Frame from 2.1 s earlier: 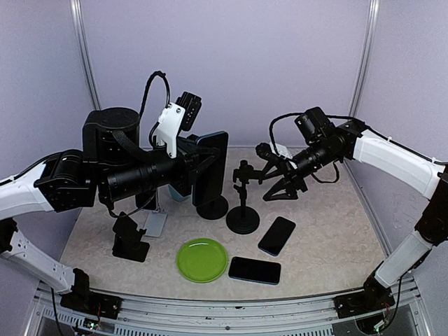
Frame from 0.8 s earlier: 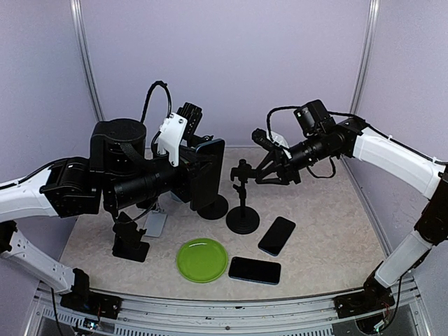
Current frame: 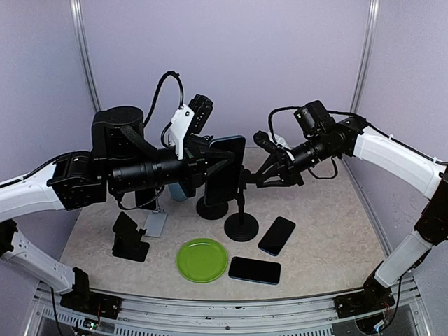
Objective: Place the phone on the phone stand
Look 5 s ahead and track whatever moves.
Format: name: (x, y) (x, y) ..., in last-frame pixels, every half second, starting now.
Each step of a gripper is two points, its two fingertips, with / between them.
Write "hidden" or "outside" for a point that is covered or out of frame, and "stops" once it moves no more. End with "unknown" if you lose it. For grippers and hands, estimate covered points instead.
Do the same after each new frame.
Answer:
black phone with blue edge: (225, 171) (264, 180) (267, 167) (259, 177) (253, 180) (249, 181) (251, 183) (256, 185) (260, 183) (259, 181) (264, 182)
short black round-base phone stand: (242, 206) (244, 214) (244, 214) (244, 214) (244, 214) (244, 214) (245, 213) (247, 213) (248, 212) stops
robot's left gripper: (231, 155)/(232, 156) (272, 166)/(272, 168) (271, 153)/(271, 154) (263, 165)/(262, 167) (256, 168)/(256, 169) (252, 167)/(252, 169) (252, 168)/(252, 169) (260, 172)/(260, 173) (264, 171)/(264, 172) (264, 170)/(264, 171) (271, 169)/(271, 169)
robot's right gripper: (258, 185)/(257, 179) (262, 191)/(260, 186) (262, 192)/(260, 187) (262, 192)/(260, 187) (262, 190)/(260, 185) (261, 189)/(259, 184) (268, 192)/(266, 186) (273, 191)/(271, 185) (276, 195)/(273, 185) (279, 192)/(273, 175) (272, 173)/(270, 168)

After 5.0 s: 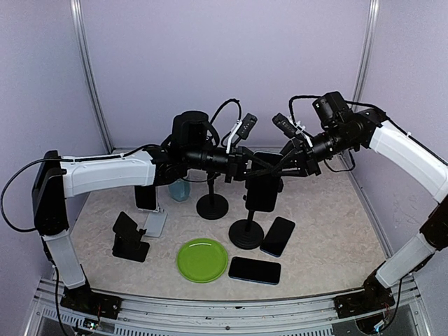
black phone with blue edge: (264, 182) (257, 190) (257, 190) (255, 189) (255, 180) (269, 140) (271, 143) stops
short black round-base phone stand: (252, 213) (250, 215) (250, 216) (250, 215) (251, 208) (268, 173) stops
robot's left gripper: (271, 169)/(271, 169) (269, 163)/(273, 172) (244, 146)/(251, 158) (228, 147)/(237, 160) (224, 152)/(233, 165) (215, 153)/(224, 166) (212, 153)/(221, 166) (200, 145)/(214, 158) (176, 148)/(203, 160) (173, 176)/(204, 190) (169, 186)/(201, 196)
robot's right gripper: (272, 173)/(270, 168) (271, 171)/(271, 171) (269, 173)/(266, 164) (264, 172)/(262, 169) (262, 167)/(261, 166) (277, 125)/(277, 124) (279, 131)/(279, 129) (282, 128)/(283, 120) (296, 126)/(297, 113) (299, 227)/(295, 205) (283, 279)/(273, 251)

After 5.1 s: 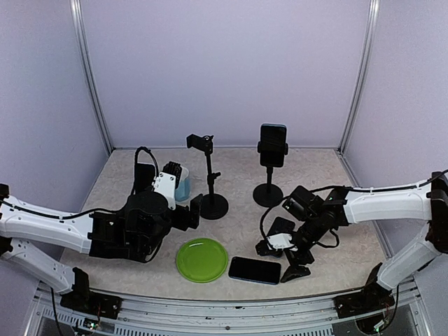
black phone with blue edge: (255, 270) (255, 270) (255, 270) (255, 270) (255, 270) (255, 269) (257, 255) (258, 241) (261, 240) (259, 248) (241, 210)
robot's left gripper: (169, 187)/(201, 196) (175, 198)/(207, 208) (175, 200)/(209, 209) (173, 203)/(208, 210) (171, 203)/(207, 210) (170, 203)/(205, 210) (184, 196)/(215, 199) (231, 222)/(244, 224) (247, 229)/(250, 229) (252, 238)/(253, 239) (221, 198)/(222, 198)
robot's right gripper: (282, 282)/(271, 254) (268, 279)/(261, 253) (262, 280)/(257, 255) (265, 285)/(260, 258) (266, 286)/(261, 258) (265, 282)/(261, 261) (267, 261)/(262, 237) (270, 253)/(263, 226) (273, 251)/(266, 224) (279, 258)/(267, 220) (278, 206)/(276, 176)

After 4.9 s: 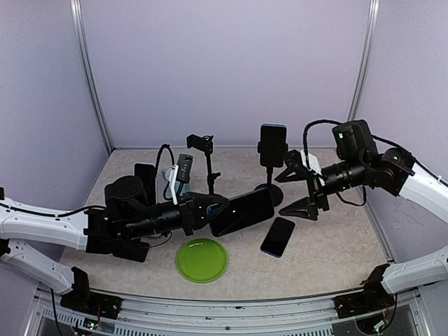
black phone with blue edge: (242, 212) (233, 196) (237, 193) (245, 198) (253, 212) (256, 226) (249, 225) (216, 219) (164, 214) (131, 212) (120, 212)
robot's left gripper: (226, 201)/(227, 202) (211, 191)/(212, 192) (213, 191)/(214, 192) (222, 191)/(224, 194) (234, 167)/(250, 181) (242, 205)/(253, 218) (255, 219)/(255, 220) (210, 210)/(211, 211) (153, 204)/(155, 204) (122, 206)/(124, 206) (116, 206)/(118, 206)
robot's right gripper: (280, 212)/(278, 180) (273, 186)/(267, 169) (274, 185)/(267, 176) (271, 183)/(270, 182) (273, 185)/(272, 183) (261, 201)/(260, 199) (265, 209)/(258, 191) (280, 237)/(275, 213) (278, 247)/(275, 224) stops

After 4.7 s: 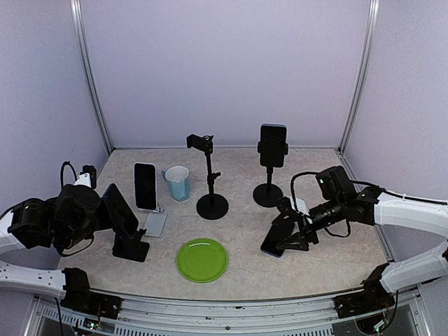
black phone with blue edge: (120, 211) (122, 214) (125, 219) (123, 222) stops
robot's left gripper: (115, 204)/(117, 204) (120, 209)/(121, 209) (119, 210)/(126, 209) (114, 208)/(130, 206) (109, 196)/(136, 193) (121, 172)/(150, 174) (156, 128)/(180, 134) (190, 128)/(208, 138) (195, 134)/(209, 143) (188, 140)/(203, 147) (176, 147)/(191, 155)
robot's right gripper: (277, 246)/(274, 223) (277, 248)/(274, 225) (276, 250)/(273, 228) (277, 253)/(273, 231) (279, 255)/(273, 230) (279, 254)/(274, 228) (278, 229)/(275, 203) (282, 223)/(279, 197) (262, 163)/(264, 140) (220, 156)/(227, 139) (211, 149)/(216, 139)

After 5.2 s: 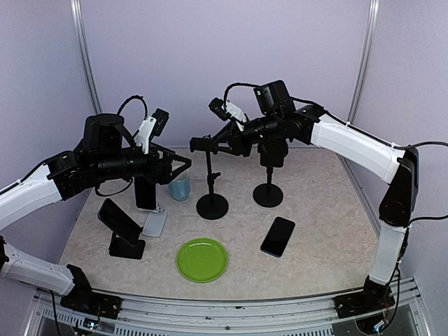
black phone with blue edge: (278, 237) (278, 237) (278, 237) (278, 237) (278, 237) (278, 237) (279, 237) (286, 238) (295, 237) (298, 237) (302, 235)
tall black round-base phone stand: (211, 179) (220, 190) (233, 210) (238, 216) stops
robot's left gripper: (175, 155)/(190, 163) (169, 156)/(184, 163) (174, 167)/(189, 174) (179, 171)/(195, 178) (183, 172)/(202, 181) (175, 172)/(196, 180) (171, 177)/(192, 185) (177, 180)/(198, 188) (185, 184)/(205, 193) (178, 183)/(197, 192) (177, 185)/(197, 194)
robot's right gripper: (211, 147)/(214, 141) (223, 154)/(225, 150) (245, 178)/(244, 173) (254, 181)/(252, 160) (295, 236)/(295, 216) (279, 240)/(281, 223) (259, 237)/(263, 219) (283, 249)/(289, 223) (295, 247)/(304, 225) (296, 247)/(303, 230) (297, 245)/(304, 229)

